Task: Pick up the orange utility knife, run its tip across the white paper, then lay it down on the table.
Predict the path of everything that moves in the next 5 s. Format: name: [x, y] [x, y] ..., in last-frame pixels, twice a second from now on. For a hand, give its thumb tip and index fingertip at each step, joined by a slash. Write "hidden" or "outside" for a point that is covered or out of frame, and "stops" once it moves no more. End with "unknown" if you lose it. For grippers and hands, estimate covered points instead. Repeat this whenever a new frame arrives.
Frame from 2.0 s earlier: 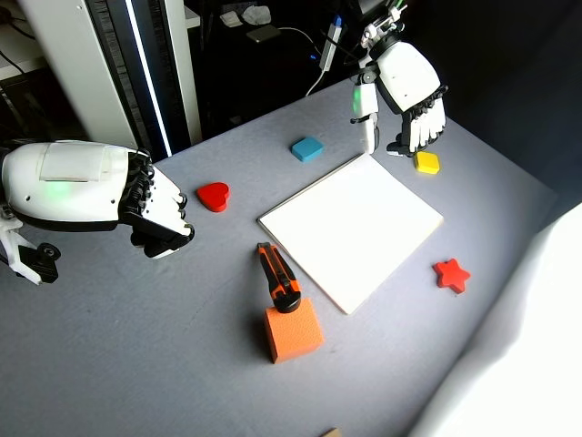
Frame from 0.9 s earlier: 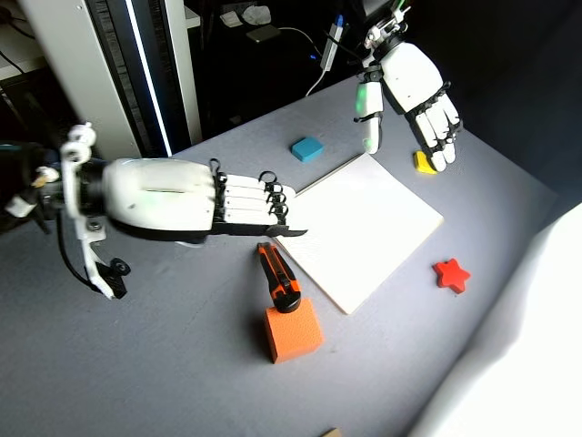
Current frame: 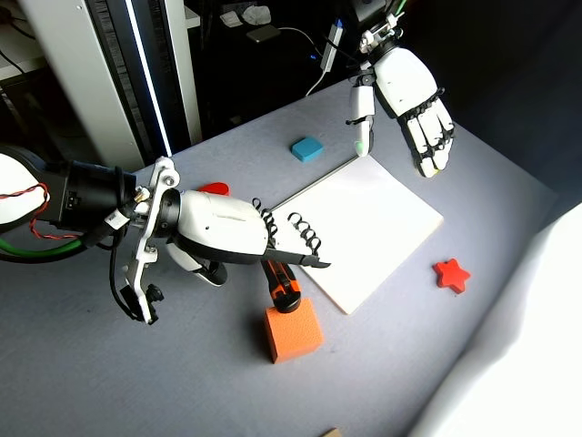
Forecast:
orange and black utility knife: [279, 277] [279, 277] [279, 277] [279, 277] [279, 277] [279, 277] [279, 277] [270, 278] [264, 277] [247, 268] [231, 259]
orange foam cube: [293, 330] [293, 330] [293, 330] [293, 330] [293, 330] [293, 330] [293, 330] [288, 331] [278, 333] [269, 337] [259, 340]
left robot hand: [221, 281]/[307, 229] [231, 280]/[310, 229] [239, 288]/[316, 239] [250, 292]/[331, 241] [243, 293]/[324, 251] [240, 293]/[319, 255] [240, 293]/[317, 258] [246, 296]/[305, 271] [247, 295]/[286, 276] [238, 293]/[273, 272] [229, 290]/[259, 267]

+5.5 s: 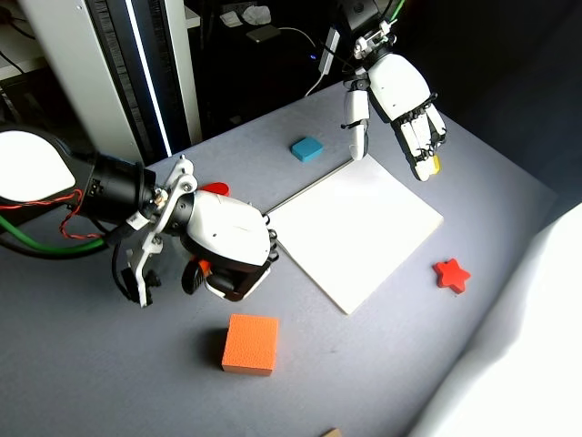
orange and black utility knife: [215, 250] [254, 235] [304, 234] [323, 216] [321, 216] [323, 221] [323, 226] [322, 233] [320, 240] [293, 243] [266, 246]
left robot hand: [219, 288]/[246, 263] [257, 274]/[285, 252] [297, 273]/[328, 252] [324, 263]/[337, 232] [332, 262]/[340, 229] [335, 267]/[342, 234] [335, 272]/[343, 239] [334, 278]/[341, 245] [330, 286]/[338, 254] [297, 283]/[312, 259] [263, 281]/[286, 263]

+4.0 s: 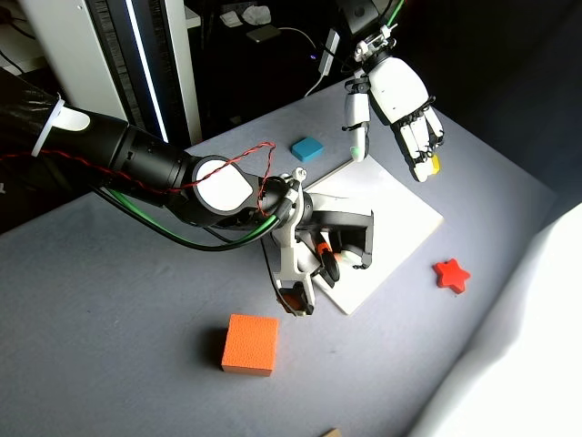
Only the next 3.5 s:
orange and black utility knife: [320, 240] [293, 243] [266, 246] [223, 263] [220, 279] [238, 300] stops
orange foam cube: [250, 344] [250, 344] [250, 344] [249, 344] [249, 351] [249, 365] stops
left robot hand: [330, 286]/[338, 254] [297, 283]/[312, 259] [263, 281]/[286, 263] [222, 298]/[250, 279] [216, 311]/[245, 290] [216, 307]/[287, 285] [211, 287]/[301, 265] [175, 290]/[221, 266]
right robot hand: [358, 161]/[418, 180] [358, 162]/[418, 181] [357, 162]/[417, 181] [357, 161]/[417, 180] [356, 161]/[416, 181] [356, 161]/[415, 181] [356, 161]/[415, 181] [346, 165]/[373, 173]

